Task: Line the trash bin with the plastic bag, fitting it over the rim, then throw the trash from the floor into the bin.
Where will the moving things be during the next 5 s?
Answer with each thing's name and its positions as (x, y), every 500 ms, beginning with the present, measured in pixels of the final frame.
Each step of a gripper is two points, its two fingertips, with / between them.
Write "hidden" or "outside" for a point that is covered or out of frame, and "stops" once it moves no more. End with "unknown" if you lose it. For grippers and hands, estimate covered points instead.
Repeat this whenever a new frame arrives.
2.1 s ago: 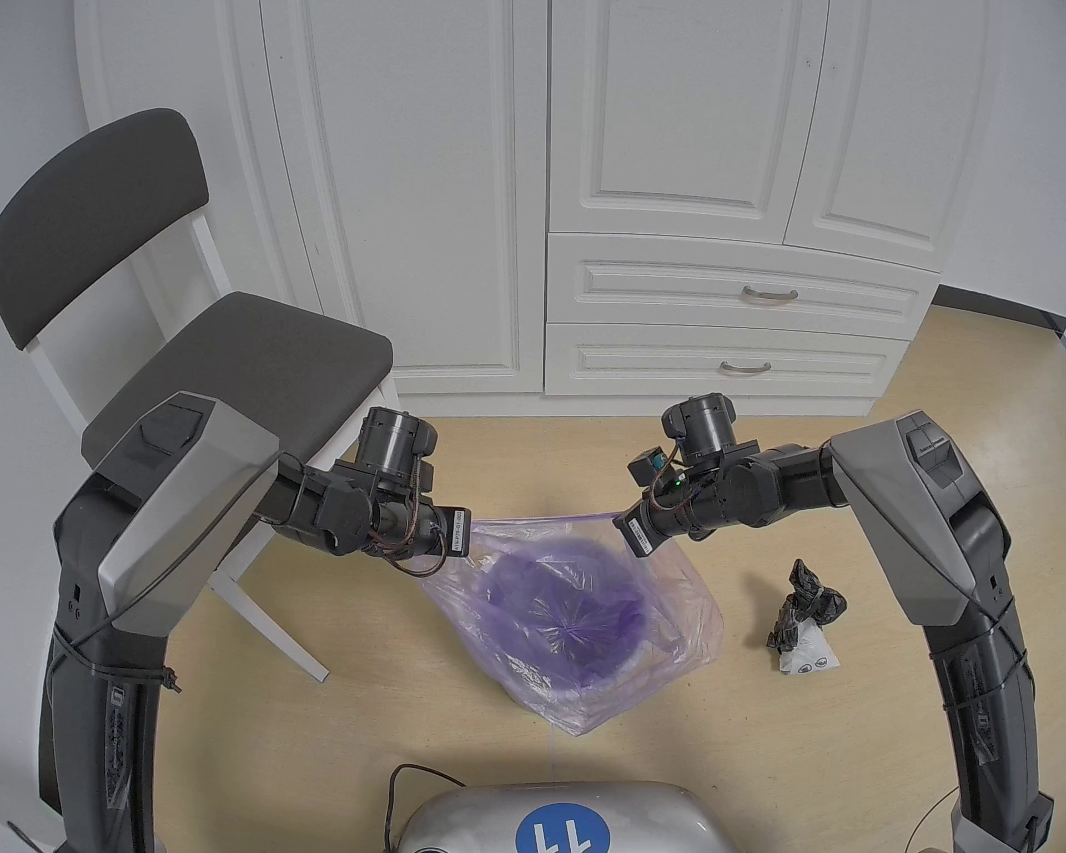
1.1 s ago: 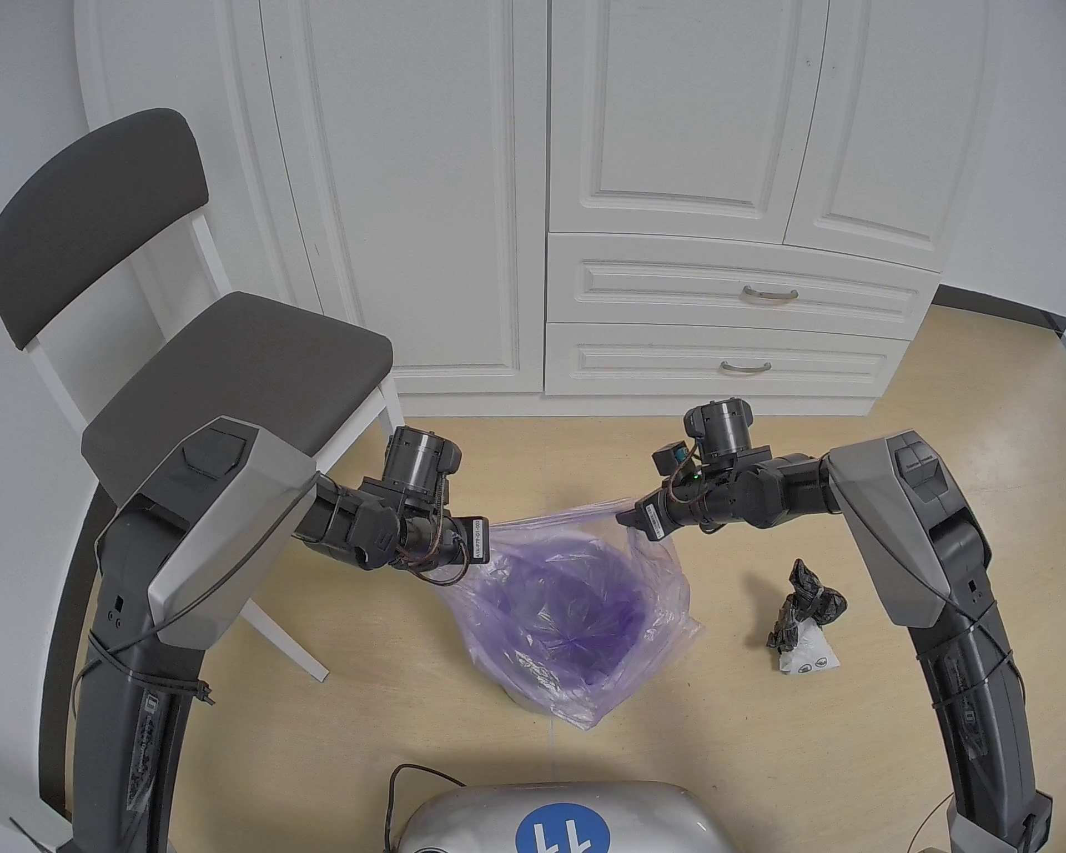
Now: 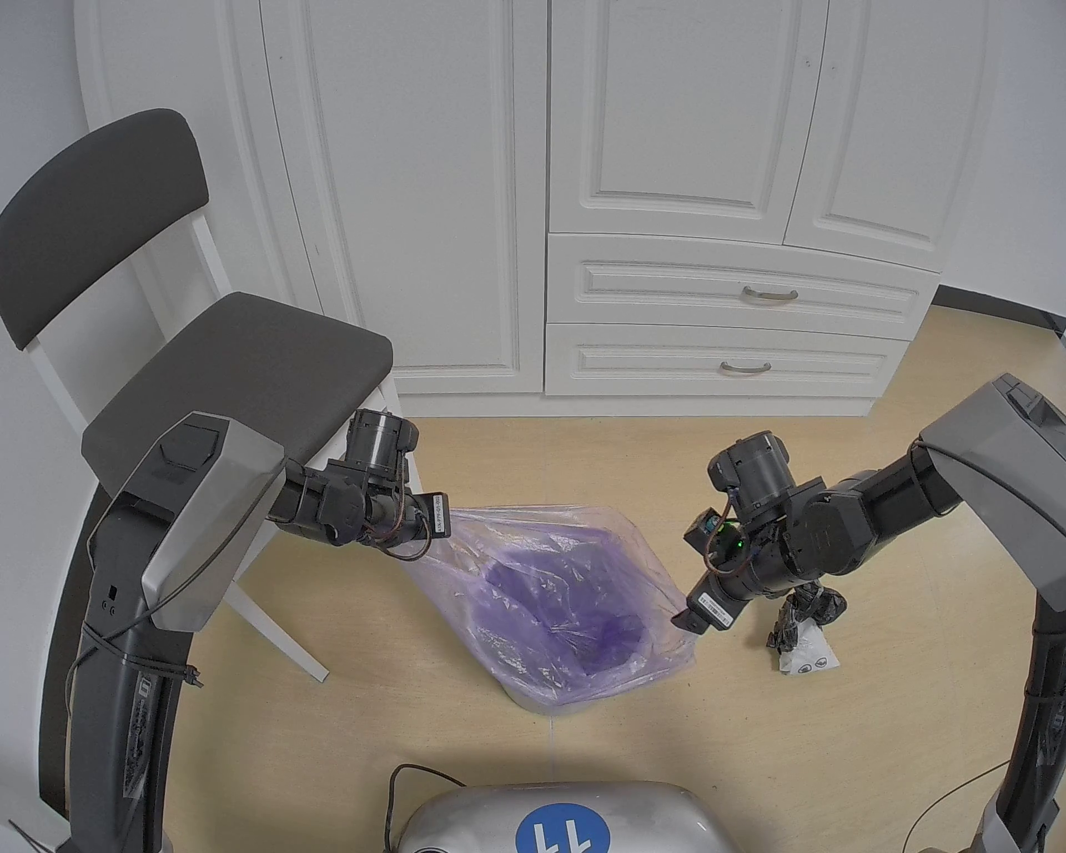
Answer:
purple plastic bag: (556, 601) (557, 617) (558, 630) (561, 619) (562, 598) (553, 586) (554, 614) (559, 617) (560, 616) (556, 615) (559, 625)
robot's left gripper: (427, 522)/(431, 522) (433, 560)/(436, 560) (432, 558)/(436, 558) (440, 579)/(444, 579) (441, 554)/(445, 554) (430, 544)/(434, 544) (426, 582)/(430, 582) (430, 573)/(434, 573) (432, 566)/(447, 567) (385, 562)/(454, 576) (383, 588)/(448, 621)
robot's right gripper: (680, 618)/(728, 554) (700, 632)/(748, 576) (691, 660)/(736, 608) (676, 626)/(725, 571) (664, 580)/(719, 533) (661, 566)/(719, 527) (682, 586)/(737, 547) (674, 592)/(729, 549) (647, 591)/(709, 551) (636, 623)/(698, 583) (618, 681)/(677, 634)

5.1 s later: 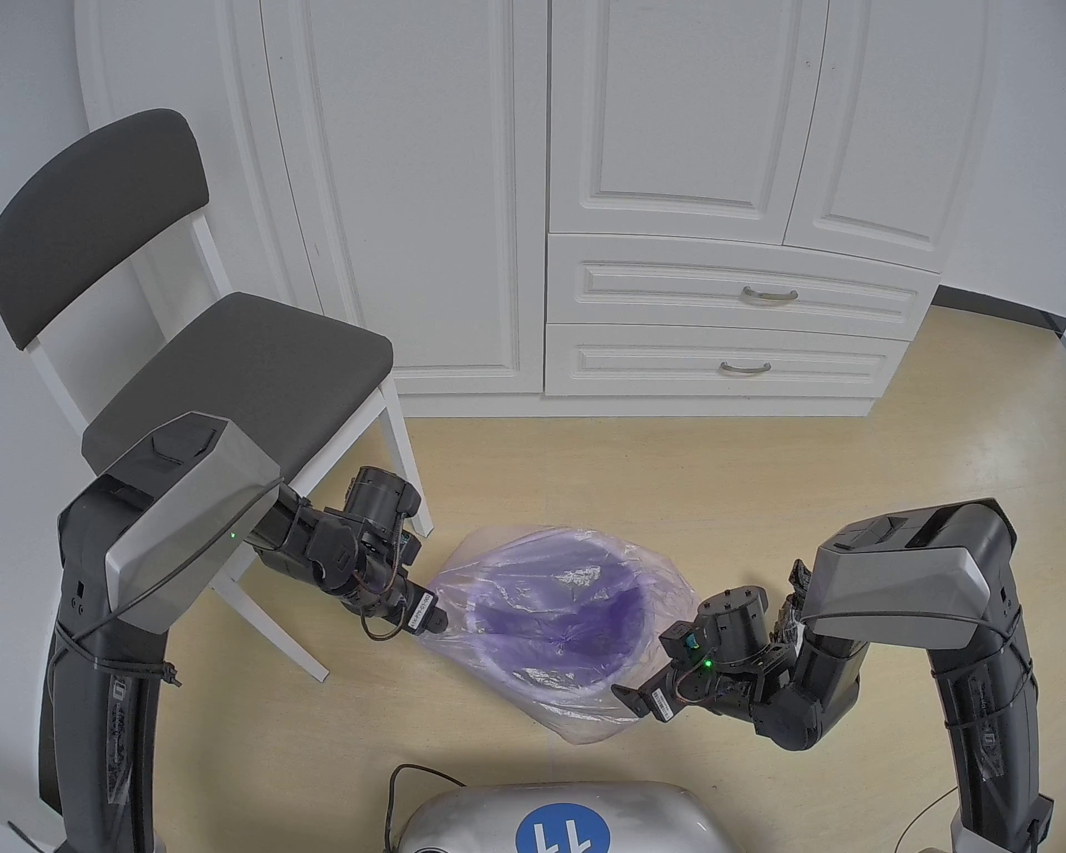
robot's left gripper: (379, 590)/(443, 624) (381, 594)/(442, 624) (374, 565)/(437, 588) (387, 571)/(452, 595) (395, 546)/(461, 566) (404, 539)/(471, 554) (405, 535)/(472, 550) (414, 516)/(480, 526) (412, 525)/(477, 530) (397, 538)/(462, 545) (390, 523)/(459, 532)
robot's right gripper: (618, 687)/(676, 639) (643, 718)/(698, 673) (647, 684)/(705, 645) (667, 661)/(725, 624) (679, 638)/(738, 604) (679, 604)/(740, 572) (658, 581)/(720, 563) (647, 547)/(708, 543) (649, 549)/(708, 548) (650, 556)/(709, 557) (656, 615)/(716, 598)

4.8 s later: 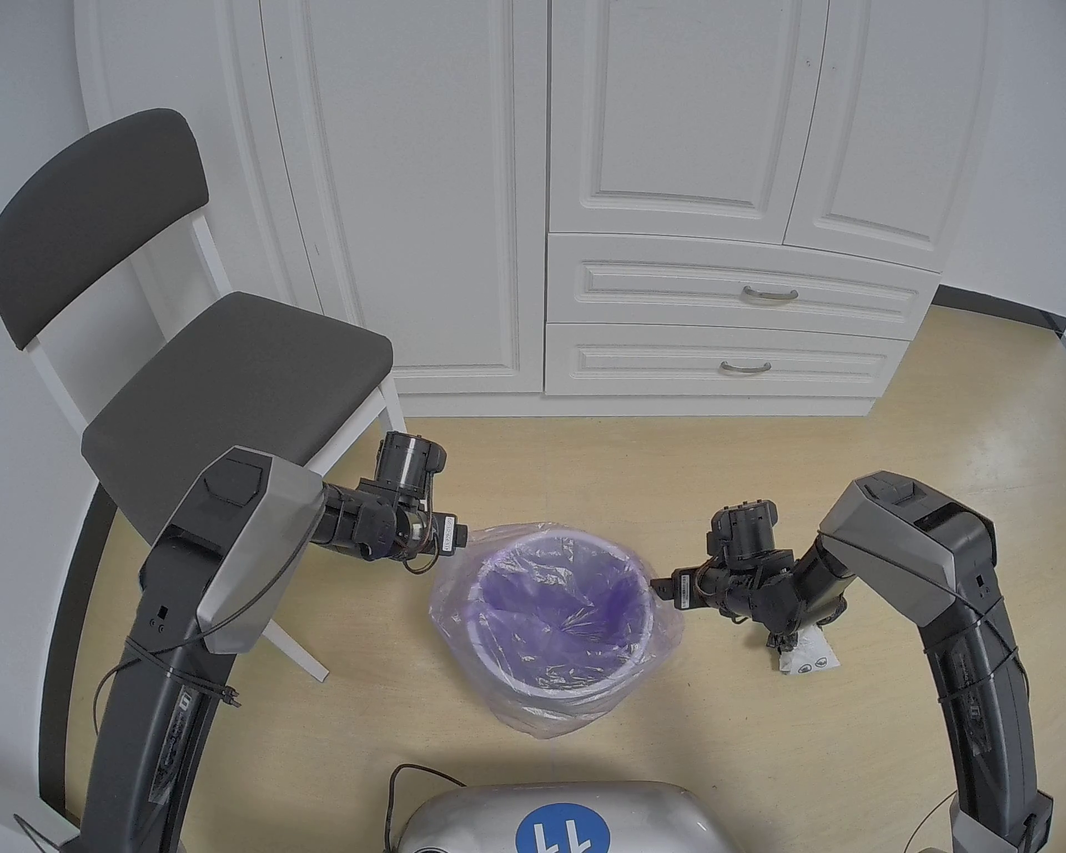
robot's left gripper: (393, 527)/(460, 534) (382, 544)/(451, 559) (375, 564)/(440, 584) (387, 571)/(450, 588) (389, 577)/(445, 603) (384, 585)/(438, 610) (379, 577)/(437, 601) (362, 570)/(426, 594) (361, 559)/(429, 580) stops
robot's right gripper: (656, 584)/(716, 576) (655, 647)/(713, 620) (640, 678)/(698, 642) (626, 691)/(683, 652) (658, 641)/(714, 609) (685, 606)/(740, 581) (656, 598)/(714, 575) (589, 590)/(595, 588) (556, 613)/(560, 611) (565, 672)/(568, 670) (582, 663)/(585, 661)

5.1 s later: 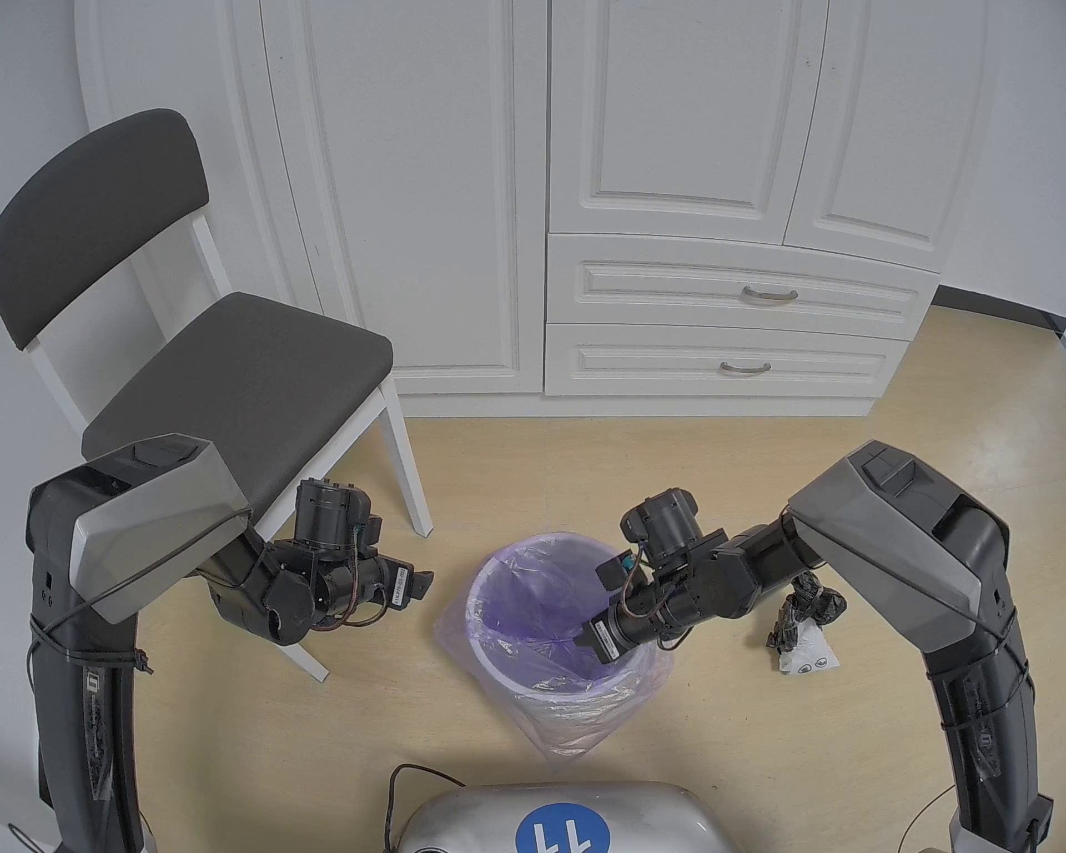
crumpled black and white wrapper: (806, 621) (806, 621) (806, 621) (806, 621) (806, 621) (806, 621) (805, 621) (805, 621) (815, 625) (821, 606) (810, 538)
robot's left gripper: (360, 553)/(429, 574) (366, 555)/(435, 578) (374, 529)/(452, 561) (338, 455)/(426, 491) (309, 424)/(398, 459) (305, 412)/(396, 446) (309, 423)/(397, 460) (303, 409)/(393, 450) (307, 411)/(398, 453) (307, 407)/(398, 449) (301, 387)/(394, 427)
robot's right gripper: (578, 642)/(581, 640) (604, 630)/(660, 595) (759, 544)/(818, 510) (802, 545)/(856, 532) (792, 554)/(840, 562) (782, 598)/(829, 605) (782, 604)/(829, 611) (787, 607)/(821, 611) (808, 609)/(812, 609) (814, 599)/(818, 599) (816, 513)/(820, 514)

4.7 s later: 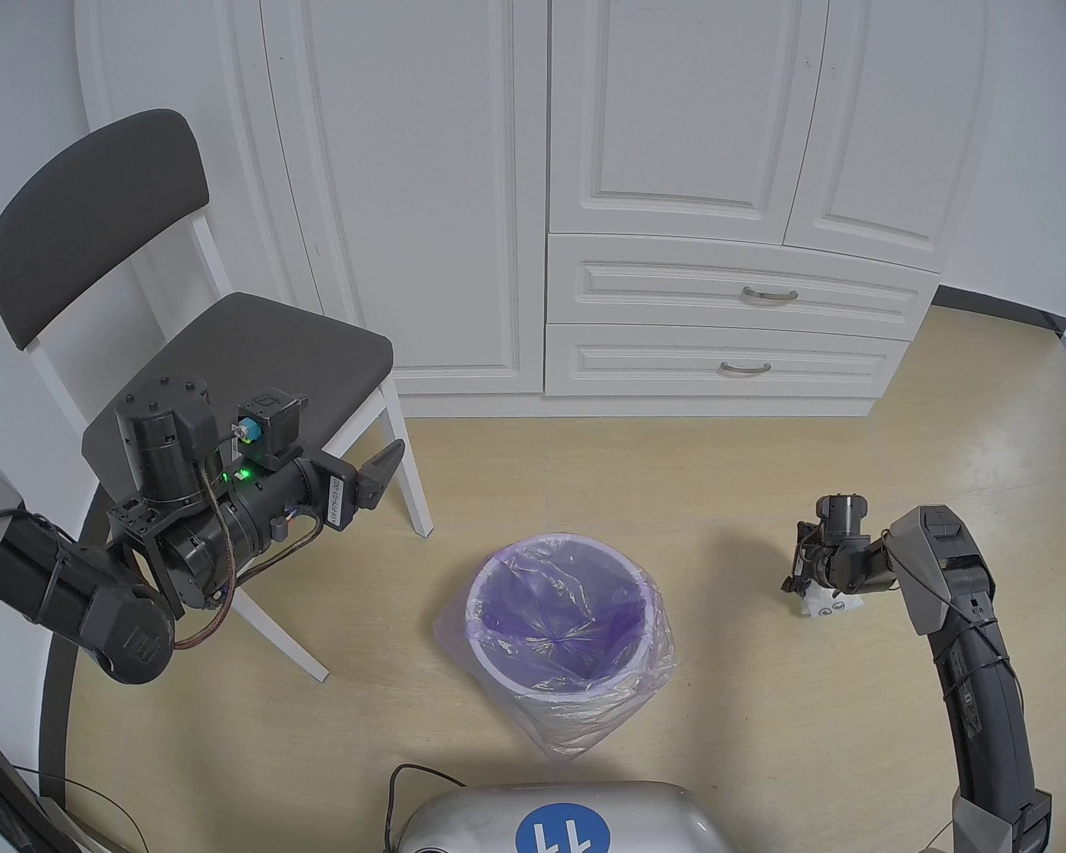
crumpled black and white wrapper: (823, 575) (801, 513) (808, 439) (816, 365) (823, 292) (706, 403) (576, 536) (567, 570) (555, 612) (554, 621) (556, 609)
robot's left gripper: (305, 402)/(397, 443) (302, 380)/(396, 419) (290, 334)/(389, 368) (252, 276)/(356, 297) (112, 229)/(206, 228) (66, 223)/(156, 216) (65, 222)/(155, 217) (64, 221)/(153, 216) (65, 223)/(155, 219) (68, 224)/(158, 221) (77, 224)/(169, 223)
robot's right gripper: (818, 559)/(822, 560) (804, 503)/(808, 505) (808, 455)/(812, 457) (839, 346)/(843, 347) (823, 290)/(830, 289) (698, 403)/(705, 399) (572, 526)/(578, 526) (562, 570)/(568, 571) (553, 597)/(558, 598) (553, 622)/(559, 623) (557, 624)/(563, 624)

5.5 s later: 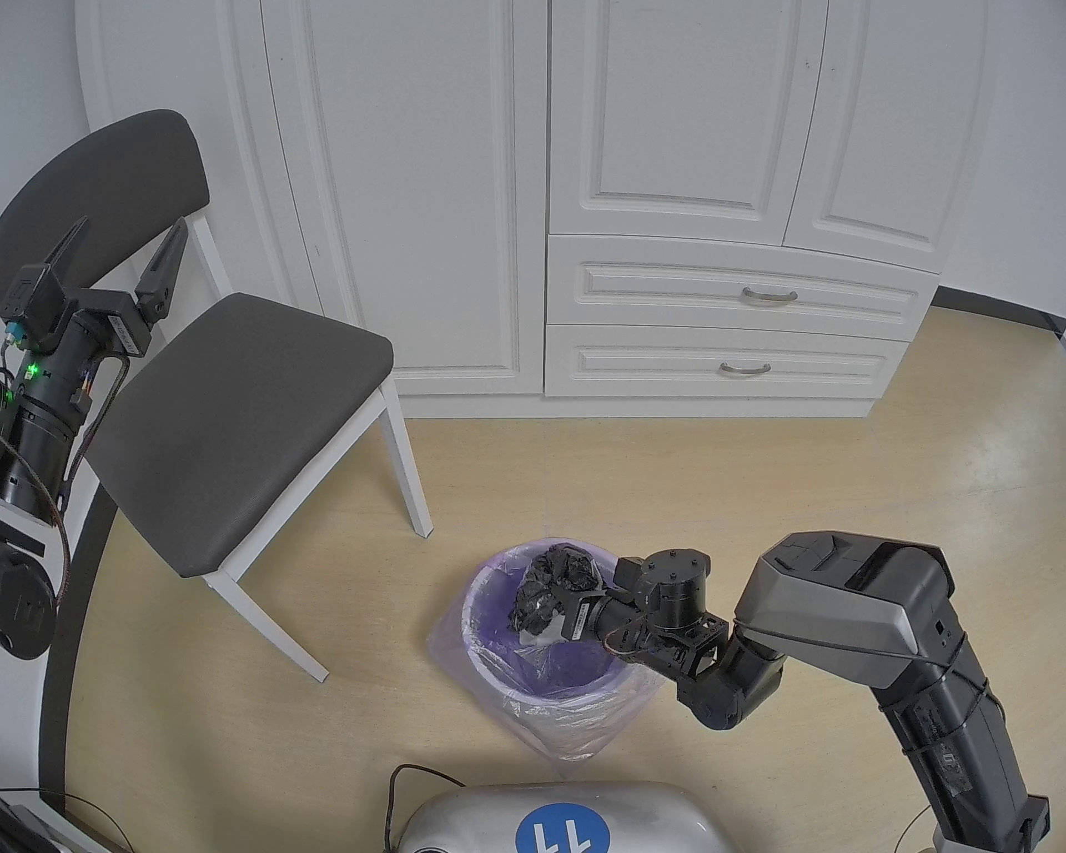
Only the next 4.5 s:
crumpled black and white wrapper: (558, 593) (562, 621) (568, 642) (584, 623) (564, 619) (552, 617) (554, 609) (561, 639) (561, 643) (558, 631)
robot's left gripper: (86, 225)/(178, 226) (88, 224)/(181, 225) (91, 224)/(185, 226) (92, 223)/(186, 226) (90, 220)/(184, 222) (83, 218)/(177, 218) (75, 214)/(167, 210) (57, 206)/(148, 195) stops
robot's right gripper: (555, 587)/(560, 587) (557, 601)/(562, 601) (566, 642)/(571, 641) (584, 607)/(589, 606) (564, 609)/(569, 608) (542, 594)/(547, 593) (548, 565)/(553, 564) (552, 631)/(558, 629) (545, 616)/(550, 614) (547, 625)/(557, 620)

